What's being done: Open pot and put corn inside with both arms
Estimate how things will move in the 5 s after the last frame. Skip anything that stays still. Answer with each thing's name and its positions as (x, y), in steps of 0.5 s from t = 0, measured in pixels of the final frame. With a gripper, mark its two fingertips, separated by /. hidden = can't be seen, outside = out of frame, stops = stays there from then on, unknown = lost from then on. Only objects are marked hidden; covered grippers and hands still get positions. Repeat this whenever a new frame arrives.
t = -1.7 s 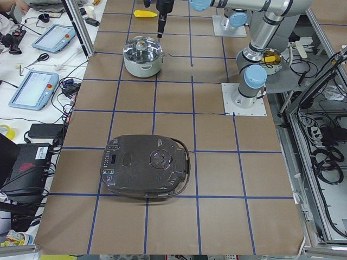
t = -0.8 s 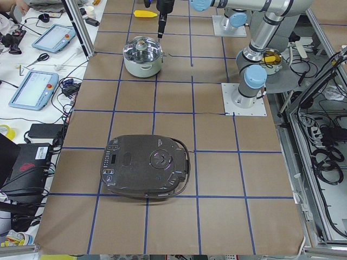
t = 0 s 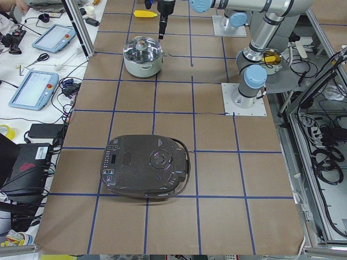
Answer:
glass pot lid: (143, 49) (143, 49) (143, 49) (143, 49) (143, 49) (143, 49) (143, 49) (143, 50) (143, 50) (141, 58) (138, 69)
robot's left gripper: (160, 40)/(162, 29) (160, 40)/(162, 29) (152, 38)/(153, 28) (140, 42)/(140, 32) (137, 50)/(138, 40) (138, 52)/(139, 42) (139, 51)/(140, 43) (141, 49)/(142, 43) (141, 48)/(142, 43) (139, 43)/(140, 38) (136, 64)/(138, 59)

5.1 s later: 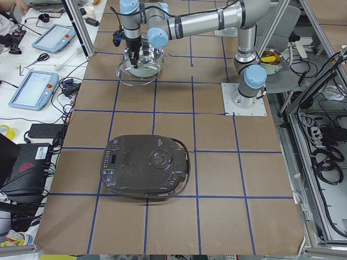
glass pot lid: (138, 71) (141, 82) (143, 93) (146, 104) (147, 110) (147, 113) stops
yellow corn cob: hidden hidden hidden (145, 14) (145, 14) (144, 13) (141, 12) (136, 12) (136, 19) (139, 32) (141, 47)
robot's left gripper: (136, 68)/(138, 62) (138, 92)/(139, 86) (142, 101)/(144, 95) (145, 104)/(146, 98) (146, 109)/(146, 103) (147, 112)/(147, 106) (146, 110)/(146, 100) (147, 89)/(148, 76) (159, 55)/(160, 43) (164, 45)/(164, 33) (164, 43)/(165, 32)
robot's right gripper: outside outside outside (142, 10)/(144, 4) (143, 18)/(144, 13) (143, 19)/(144, 16) (139, 15)/(139, 13) (133, 15)/(134, 12) (133, 23)/(134, 20) (136, 39)/(137, 37) (140, 53)/(141, 51)

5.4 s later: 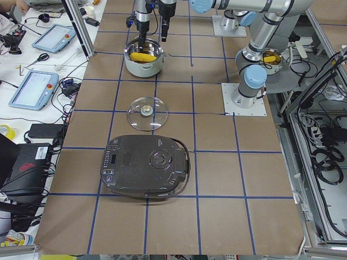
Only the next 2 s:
robot's right gripper: (142, 53)/(144, 47) (147, 28)/(148, 20) outside outside outside

